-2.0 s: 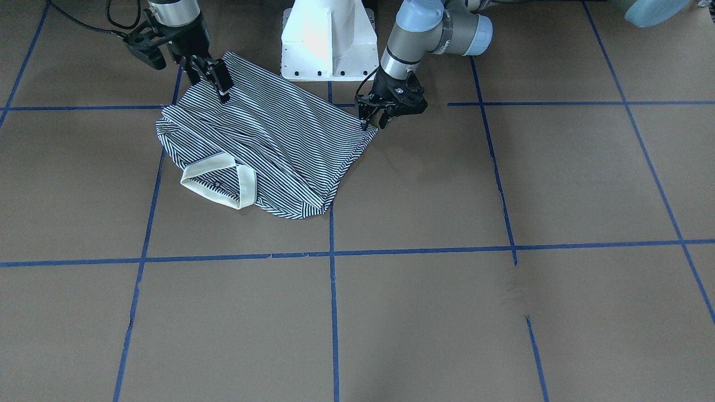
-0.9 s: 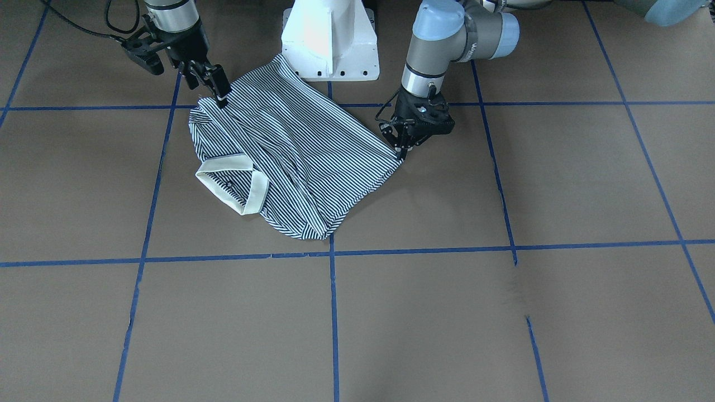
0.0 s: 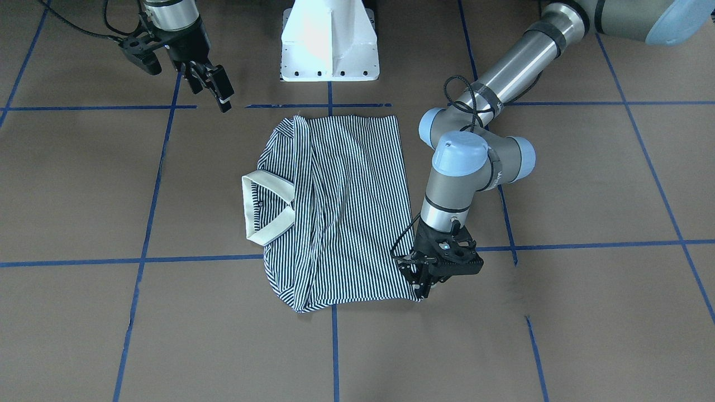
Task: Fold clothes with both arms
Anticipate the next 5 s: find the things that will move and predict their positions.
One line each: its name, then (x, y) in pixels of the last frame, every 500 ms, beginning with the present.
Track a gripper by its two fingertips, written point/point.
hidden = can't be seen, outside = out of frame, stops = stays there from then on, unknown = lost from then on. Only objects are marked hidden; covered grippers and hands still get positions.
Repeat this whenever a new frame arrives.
robot's left gripper: (418, 299)/(416, 299) (439, 295)/(412, 295) (464, 245)/(436, 241) (468, 236)/(441, 232) (469, 232)/(442, 228) (467, 230)/(440, 226) (463, 227)/(437, 222) (463, 225)/(436, 221) (464, 217)/(437, 213) (472, 213)/(445, 209) (472, 212)/(445, 208)
robot's right gripper: (226, 110)/(200, 94) (252, 127)/(224, 110) (289, 147)/(256, 135) (310, 146)/(272, 143) (313, 136)/(277, 134) (312, 132)/(276, 131) (293, 130)/(257, 129) (264, 124)/(227, 124) (289, 132)/(251, 133) (313, 146)/(276, 147) (310, 158)/(274, 159)

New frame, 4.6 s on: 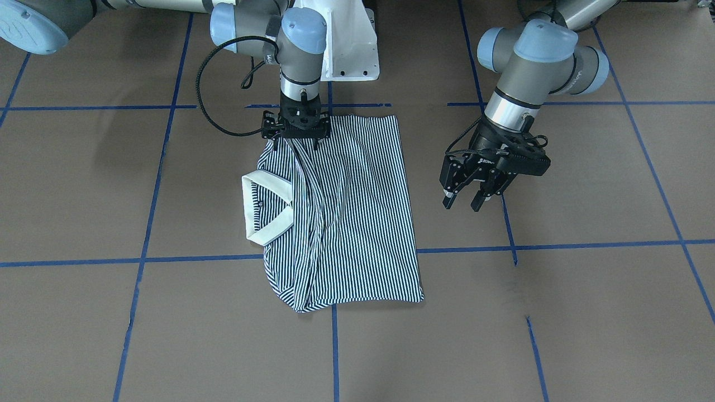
robot's left gripper: (472, 212)/(445, 209) (472, 212)/(445, 208) (472, 211)/(444, 208) (472, 211)/(444, 208) (472, 211)/(444, 208) (473, 211)/(445, 208) (472, 210)/(445, 206) (481, 191)/(455, 186) stops
robot's right gripper: (313, 148)/(277, 149) (310, 158)/(274, 159) (313, 159)/(276, 160) (311, 161)/(275, 162) (306, 165)/(269, 166) (279, 164)/(241, 166) (263, 161)/(223, 164) (303, 184)/(262, 186) (330, 206)/(290, 207) (318, 213)/(279, 214) (273, 219)/(233, 222)

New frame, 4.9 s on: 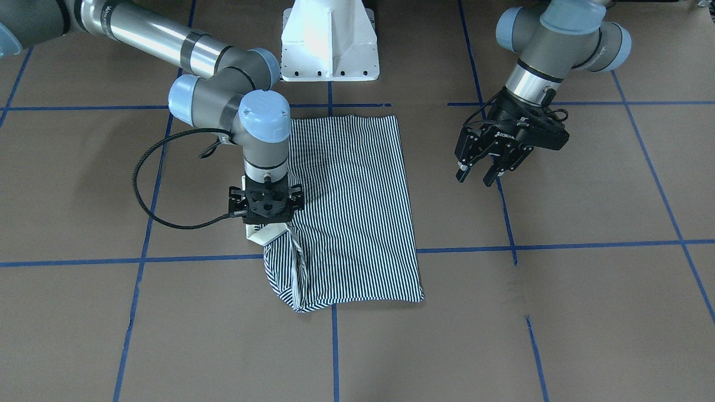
robot's left gripper: (484, 187)/(458, 182) (484, 187)/(458, 182) (484, 187)/(458, 181) (483, 185)/(457, 180) (483, 185)/(457, 179) (482, 182)/(456, 176) (477, 177)/(451, 171) (473, 174)/(447, 167) stops
robot's right gripper: (290, 218)/(250, 220) (256, 217)/(214, 223) (276, 222)/(233, 226) (304, 250)/(262, 251) (279, 278)/(236, 279) (272, 271)/(227, 273) (286, 194)/(248, 189) (296, 153)/(271, 143) (293, 143)/(272, 132) (290, 140)/(270, 129) (286, 139)/(270, 130)

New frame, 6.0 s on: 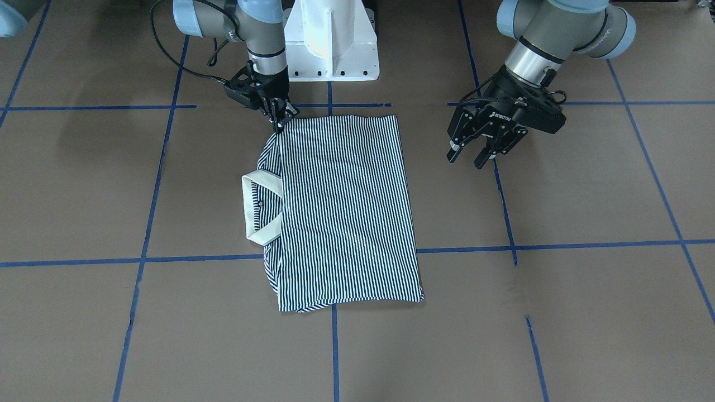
striped shirt with white collar: (337, 212) (337, 211) (337, 210) (336, 209) (336, 209) (336, 209) (336, 209) (336, 209) (336, 207) (336, 202) (335, 197)
robot's left gripper: (474, 168)/(448, 161) (469, 162)/(444, 155) (424, 142)/(402, 139) (406, 136)/(386, 136) (404, 134)/(385, 135) (402, 129)/(385, 130) (399, 123)/(383, 125) (394, 122)/(385, 123) (386, 114)/(386, 114) (377, 72)/(377, 72) (388, 98)/(387, 98)
robot's right gripper: (280, 133)/(279, 132) (283, 128)/(282, 127) (280, 124)/(280, 124) (280, 124)/(280, 123) (281, 123)/(280, 123) (281, 123)/(281, 123) (281, 123)/(280, 123) (280, 123)/(279, 123) (278, 123)/(277, 122) (267, 96)/(266, 95) (275, 125)/(274, 125)

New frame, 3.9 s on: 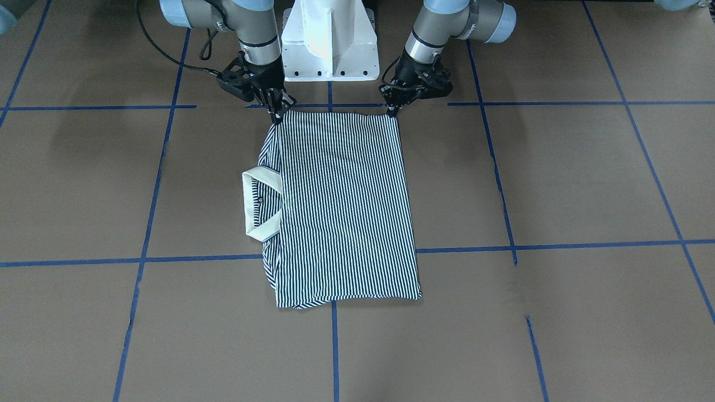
robot's left gripper: (388, 120)/(388, 120) (379, 82)/(379, 82) (380, 83)/(379, 83) (403, 141)/(402, 141) (415, 214)/(412, 214) (447, 268)/(423, 268) (419, 243)/(417, 243) (361, 206)/(361, 206) (342, 212)/(341, 212) (355, 257)/(354, 257) (392, 297)/(392, 297)
robot's right gripper: (279, 124)/(278, 123) (270, 105)/(269, 104) (271, 109)/(270, 108) (286, 170)/(285, 170) (301, 245)/(300, 244) (294, 300)/(270, 284) (258, 292)/(221, 272) (216, 278)/(179, 261) (209, 273)/(173, 256) (205, 270)/(169, 253) (202, 266)/(166, 250)

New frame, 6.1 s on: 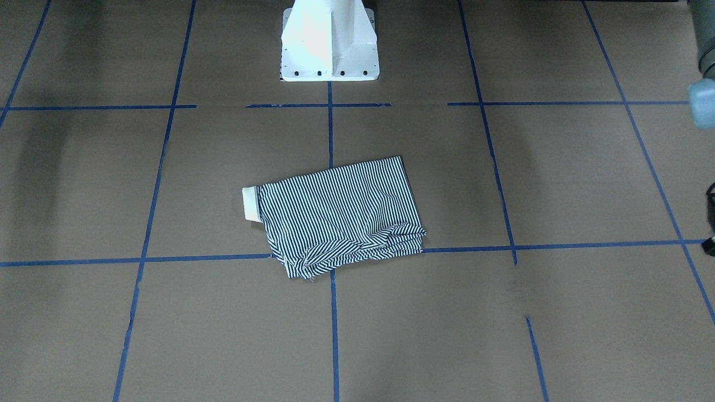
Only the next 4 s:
robot's left gripper: (710, 257)/(709, 257) outside outside outside outside outside outside outside outside

